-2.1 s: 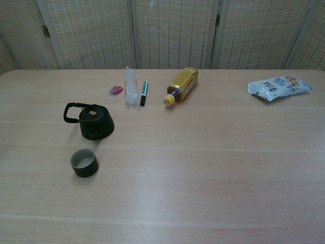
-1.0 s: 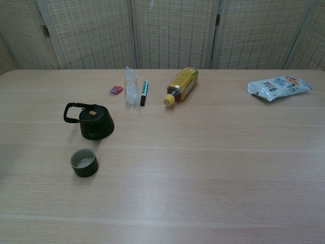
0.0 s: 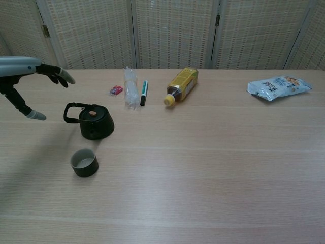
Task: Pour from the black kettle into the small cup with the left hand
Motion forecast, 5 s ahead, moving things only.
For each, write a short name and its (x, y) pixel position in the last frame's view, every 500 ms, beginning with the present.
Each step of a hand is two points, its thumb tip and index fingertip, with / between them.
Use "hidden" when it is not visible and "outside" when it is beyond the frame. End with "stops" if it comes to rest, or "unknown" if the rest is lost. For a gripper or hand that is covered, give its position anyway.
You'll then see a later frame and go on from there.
black kettle: (94, 121) (94, 121) (94, 122) (93, 125) (93, 128) (93, 128) (93, 128) (93, 128) (93, 128) (92, 130) (91, 130)
five-fingered robot hand: (45, 118)/(75, 83) (68, 115)/(83, 92) (71, 118)/(80, 100) (66, 127)/(74, 111) (61, 129)/(73, 110) (60, 136)/(81, 111) (58, 144)/(82, 121) (56, 148)/(78, 127) (55, 151)/(75, 131) (56, 153)/(75, 134) (57, 156)/(73, 138)

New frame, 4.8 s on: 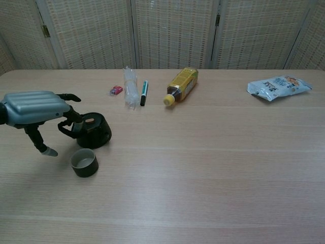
black kettle: (91, 130) (90, 131) (90, 132) (88, 133) (84, 132) (79, 132) (75, 130) (72, 121) (69, 113) (65, 109) (61, 111)
five-fingered robot hand: (57, 155)/(74, 136) (56, 158)/(72, 141) (53, 164)/(68, 148) (55, 163)/(52, 148) (58, 154)/(45, 134) (63, 145)/(46, 121) (72, 132)/(51, 108) (82, 108)/(49, 95) (83, 90)/(45, 85) (78, 83)/(40, 82) (75, 85)/(36, 84)

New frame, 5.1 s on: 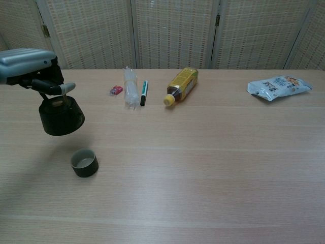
black kettle: (60, 111) (56, 116) (53, 125) (54, 130) (55, 131) (56, 133) (55, 132) (52, 129) (49, 128) (47, 127) (46, 128)
five-fingered robot hand: (75, 85)/(35, 85) (70, 95)/(30, 90) (68, 106)/(29, 100) (70, 113)/(31, 108) (74, 116)/(36, 110) (76, 121)/(39, 115) (77, 122)/(40, 116) (75, 119)/(39, 113) (73, 119)/(36, 112) stops

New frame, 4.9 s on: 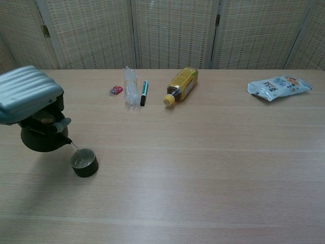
black kettle: (46, 128) (46, 128) (50, 128) (60, 137) (66, 123) (64, 118) (63, 118) (64, 123) (64, 125) stops
five-fingered robot hand: (70, 119)/(34, 113) (71, 120)/(35, 113) (73, 118)/(37, 112) (79, 119)/(41, 114) (77, 94)/(39, 95) (77, 78)/(39, 91) (79, 79)/(41, 94) (80, 89)/(44, 101) (82, 95)/(50, 110) (86, 97)/(71, 111) (79, 80)/(77, 84)

